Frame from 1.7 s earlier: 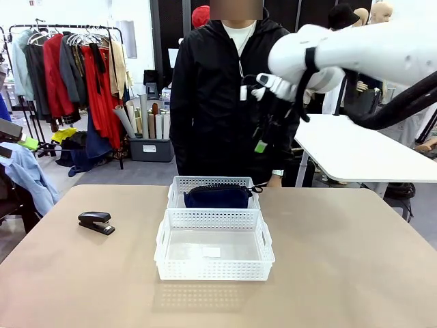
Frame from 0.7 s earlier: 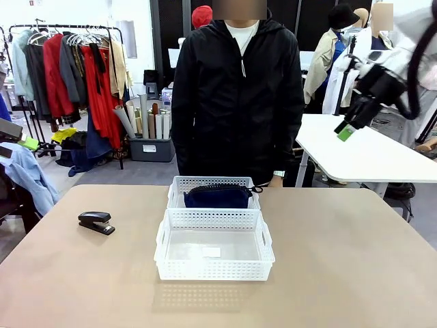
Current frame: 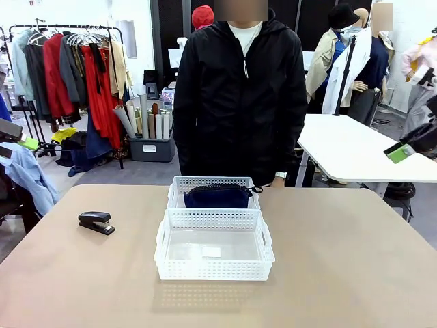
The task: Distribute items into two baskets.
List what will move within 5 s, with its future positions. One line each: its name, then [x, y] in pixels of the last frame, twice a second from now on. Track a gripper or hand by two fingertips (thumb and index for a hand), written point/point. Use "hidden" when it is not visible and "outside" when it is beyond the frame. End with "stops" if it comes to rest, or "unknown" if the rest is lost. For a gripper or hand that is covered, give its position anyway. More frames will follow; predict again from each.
hand on the left: outside outside [221, 151]/[224, 155] [175, 166]/[163, 173] [139, 178]/[113, 188] [137, 178]/[112, 189] [135, 180]/[110, 191] [138, 179]/[112, 190] stops
hand on the right: [270, 193]/[274, 200] [269, 193]/[273, 201] [268, 194]/[272, 202] [267, 193]/[271, 201] [265, 192]/[269, 200] [262, 191]/[266, 199] [260, 192]/[264, 199] [263, 192]/[267, 200] [268, 192]/[272, 200] stops
robot's left gripper: [35, 146]/[12, 154] [35, 146]/[12, 154] [35, 146]/[12, 154] [35, 146]/[12, 154] [35, 146]/[12, 154] [35, 146]/[12, 154] [36, 147]/[13, 154] [66, 147]/[40, 154] [76, 158]/[45, 164] [81, 168]/[47, 173] [86, 182]/[54, 190]
robot's right gripper: [388, 158]/[392, 161] [392, 170]/[397, 169] stops

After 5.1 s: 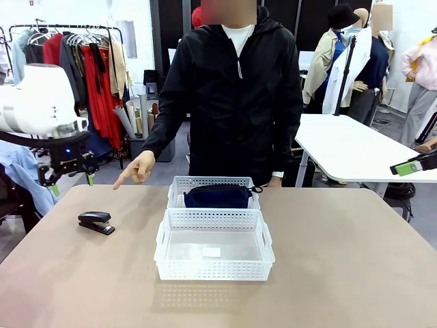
black stapler: [96, 223] [96, 223] [96, 223] [96, 223] [96, 223] [96, 223] [97, 223] [97, 221] [93, 210] [82, 183] [74, 177]
hand on the left: [140, 178]/[114, 189] [141, 178]/[115, 189] [143, 178]/[117, 189] [148, 178]/[124, 189] [165, 179]/[150, 189] [183, 181]/[175, 188] outside outside outside outside outside
robot's left gripper: [89, 185]/[57, 193] [98, 193]/[70, 204] [98, 206]/[70, 219] [101, 213]/[74, 227] [104, 214]/[78, 229] [105, 217]/[86, 228] [101, 222]/[92, 227] [100, 223]/[92, 227] [98, 210]/[88, 214] [89, 179]/[78, 181] [84, 175]/[73, 177]

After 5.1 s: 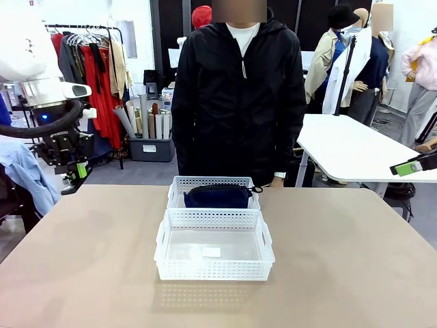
black stapler: [73, 178] [73, 180] [73, 180] [73, 180] [73, 180] [76, 181] [89, 185] [113, 192] [137, 199] [163, 204] [185, 212]
hand on the left: outside [210, 172]/[206, 177] [238, 105]/[242, 107] [230, 160]/[225, 172] [226, 180]/[217, 196] [224, 178]/[215, 194] [224, 178]/[215, 193] [225, 177]/[216, 193] [227, 177]/[217, 192] [229, 178]/[219, 193] [230, 180]/[221, 196]
hand on the right: [270, 193]/[274, 200] [270, 193]/[274, 200] [270, 193]/[274, 200] [268, 191]/[272, 199] [263, 189]/[268, 197] [260, 189]/[265, 196] [261, 190]/[265, 198] [264, 191]/[268, 198] [267, 191]/[271, 199] stops
robot's left gripper: [84, 176]/[73, 178] [83, 178]/[73, 179] [83, 178]/[73, 179] [83, 178]/[73, 179] [83, 178]/[73, 179] [84, 178]/[73, 180] [98, 181]/[88, 182] [121, 182]/[113, 183] [146, 196]/[138, 195] [171, 206]/[165, 205] [194, 213]/[188, 211]

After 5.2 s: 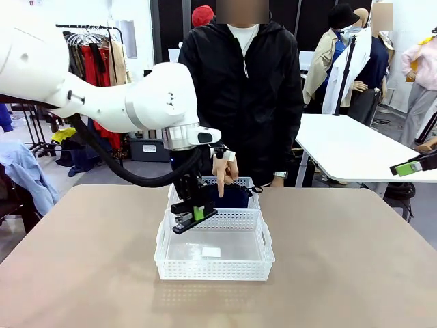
black stapler: [193, 216] [201, 223] [210, 231] [212, 243] [211, 245] stops
robot's left gripper: [200, 218]/[194, 215] [207, 226]/[202, 222] [215, 235]/[211, 230] [217, 245]/[213, 240] [216, 249]/[211, 243] [219, 251]/[208, 237] [223, 238]/[208, 223] [224, 238]/[209, 224] [224, 238]/[209, 224] [223, 230]/[207, 216] [189, 173]/[168, 164]

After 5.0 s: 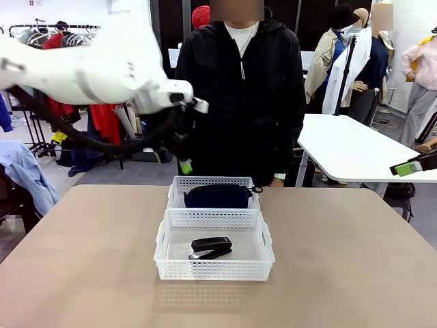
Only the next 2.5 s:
robot's left gripper: [189, 173]/[168, 164] [128, 139]/[104, 138] [80, 145]/[57, 152] [50, 149]/[34, 162] [54, 157]/[40, 167] [51, 161]/[37, 168]

